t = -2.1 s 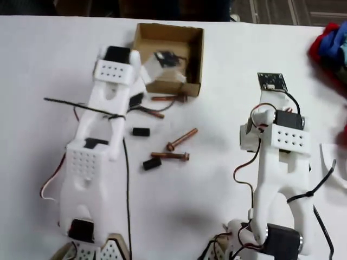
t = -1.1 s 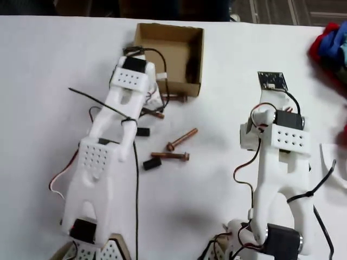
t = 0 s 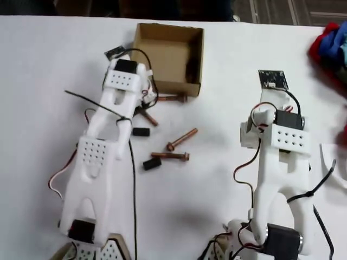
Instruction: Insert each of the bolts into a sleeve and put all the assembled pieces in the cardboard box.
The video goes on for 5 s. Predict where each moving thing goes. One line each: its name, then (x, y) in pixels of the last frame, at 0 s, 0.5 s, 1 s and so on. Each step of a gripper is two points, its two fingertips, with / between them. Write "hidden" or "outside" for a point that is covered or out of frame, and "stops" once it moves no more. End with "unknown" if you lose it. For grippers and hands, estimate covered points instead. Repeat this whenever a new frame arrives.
copper bolt: (146, 114) hidden hidden (118, 119) (120, 119) (124, 122) (125, 122) (126, 112) (128, 96) (135, 78) (138, 76)
black sleeve: hidden hidden hidden hidden hidden hidden hidden hidden hidden (215, 135) (191, 128)
black sleeve: (141, 132) hidden hidden hidden hidden (67, 167) (67, 167) hidden hidden hidden hidden
left gripper: (136, 112)/(143, 108) (115, 103)/(121, 106) (110, 108)/(117, 111) (117, 109)/(124, 112) (118, 115)/(126, 119) (122, 122)/(130, 127) (123, 121)/(130, 125) (123, 111)/(131, 115) (124, 95)/(132, 99) (130, 77)/(137, 78) (134, 75)/(141, 77)
right gripper: (252, 130)/(261, 131) (252, 130)/(261, 131) (249, 129)/(259, 130) (235, 127)/(244, 126) (235, 126)/(244, 125) (234, 129)/(243, 129) (233, 131)/(242, 130) (228, 133)/(237, 133) (220, 138)/(229, 137) (213, 137)/(222, 135) (186, 132)/(196, 127)

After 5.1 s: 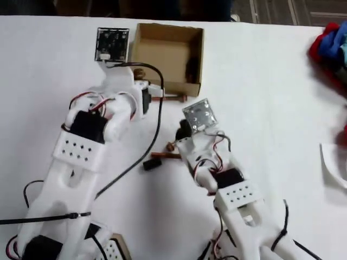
copper bolt: (139, 76) (156, 72) (168, 75) (180, 76) (185, 76) (186, 83) (188, 94) (189, 96) (190, 98) (193, 96) (198, 87)
black sleeve: (185, 127) (184, 116) (185, 117) (185, 119) (185, 120) (187, 119) (189, 119) (191, 118) hidden hidden hidden
left gripper: (135, 76)/(142, 77) (152, 73)/(159, 74) (164, 75)/(172, 77) (177, 75)/(184, 78) (181, 76)/(189, 79) (182, 83)/(189, 86) (184, 93)/(192, 96) (185, 95)/(193, 98) (184, 95)/(194, 103) (164, 93)/(178, 105) (118, 91)/(131, 98)
right gripper: (179, 131)/(190, 126) (177, 119)/(190, 115) (178, 119)/(191, 116) (178, 120)/(191, 116) (178, 121)/(191, 117) (180, 121)/(192, 117) (183, 120)/(195, 116) (185, 119)/(197, 115) (186, 119)/(198, 115) (188, 112)/(200, 108) (193, 94)/(204, 92)

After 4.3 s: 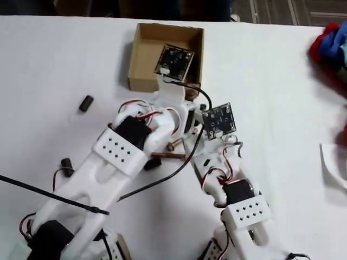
copper bolt: (191, 99) (196, 90) (201, 81) (205, 73) (193, 66) (181, 60) (183, 68) (187, 71) hidden hidden (185, 71)
left gripper: (183, 94)/(197, 108) (136, 92)/(150, 101) (90, 89)/(103, 93) (43, 87)/(55, 86) (38, 105)/(50, 103) (34, 123)/(44, 121) (33, 124)/(44, 121) (28, 126)/(39, 123) (15, 133)/(26, 128) outside outside
right gripper: (187, 119)/(199, 115) (191, 101)/(203, 98) (196, 84)/(207, 82) (201, 66)/(210, 65) (188, 63)/(198, 61) (176, 60)/(186, 58) (178, 66)/(189, 64) (177, 63)/(191, 60) (153, 69)/(166, 66) (111, 113)/(121, 106) (68, 157)/(76, 147)

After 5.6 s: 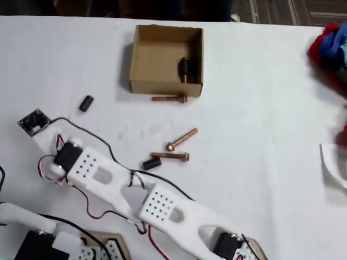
black sleeve: hidden hidden hidden hidden (139, 126) (167, 104) hidden hidden hidden hidden hidden
left gripper: outside outside outside outside outside (61, 110)/(70, 112) (111, 120)/(121, 131) (152, 138)/(154, 157) (173, 149)/(171, 170) (173, 146)/(173, 162) (174, 143)/(175, 153)
right gripper: (61, 174)/(72, 163) (63, 171)/(72, 165) (86, 157)/(95, 152) (110, 143)/(119, 138) (134, 127)/(143, 123) (162, 104)/(172, 102) (225, 115)/(235, 115) (250, 132)/(259, 133) (258, 142)/(268, 144) (260, 141)/(270, 144) (262, 141)/(272, 144)

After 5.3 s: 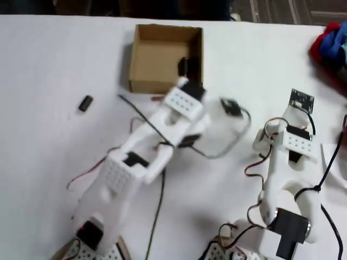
copper bolt: (168, 145) (128, 88) (113, 80) (102, 79) (89, 82) (120, 97) (131, 94) (134, 92) (139, 95) (140, 93) (145, 92)
black sleeve: hidden hidden (202, 110) (206, 111) (185, 108) (180, 114) (178, 107) (168, 107) (159, 113) (163, 116) (165, 115)
left gripper: (175, 141)/(177, 148) (137, 89)/(143, 94) (110, 73)/(118, 75) (98, 79)/(107, 80) (84, 82)/(94, 80) (112, 93)/(123, 90) (122, 91)/(130, 86) (124, 89)/(132, 84) (130, 92)/(139, 88) (130, 88)/(139, 83) (135, 86)/(144, 81)
right gripper: (264, 141)/(273, 144) (255, 139)/(264, 140) (207, 119)/(218, 116) (199, 116)/(211, 111) (180, 111)/(191, 106) (175, 117)/(185, 112) (172, 110)/(183, 105) (163, 111)/(174, 106) (154, 117)/(164, 110) (157, 120)/(167, 113) (159, 120)/(170, 112)

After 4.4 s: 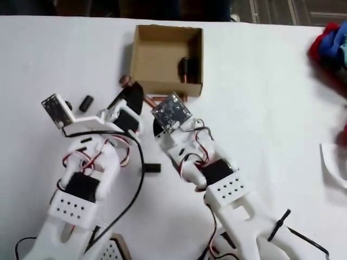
copper bolt: (139, 94) (144, 92) (151, 94) (154, 95) (160, 101) (166, 109) (177, 112) (204, 99) (192, 67) (178, 58) (174, 66)
black sleeve: (162, 116) (164, 115) (167, 117) (173, 113) hidden hidden hidden (210, 99) hidden hidden hidden
left gripper: (129, 88)/(138, 83) (134, 86)/(143, 82) (140, 87)/(149, 83) (141, 88)/(151, 84) (149, 95)/(158, 92) (156, 104)/(168, 103) (162, 112)/(180, 118) (115, 96)/(138, 86) (91, 103)/(103, 97) (85, 108)/(91, 107) (85, 108)/(91, 107)
right gripper: (156, 120)/(167, 113) (158, 120)/(169, 112) (161, 121)/(172, 113) (167, 117)/(178, 110) (166, 119)/(177, 111) (164, 120)/(175, 112) (172, 118)/(183, 111) (198, 102)/(210, 100) (187, 69)/(198, 66) (173, 58)/(183, 56) (169, 66)/(179, 63)

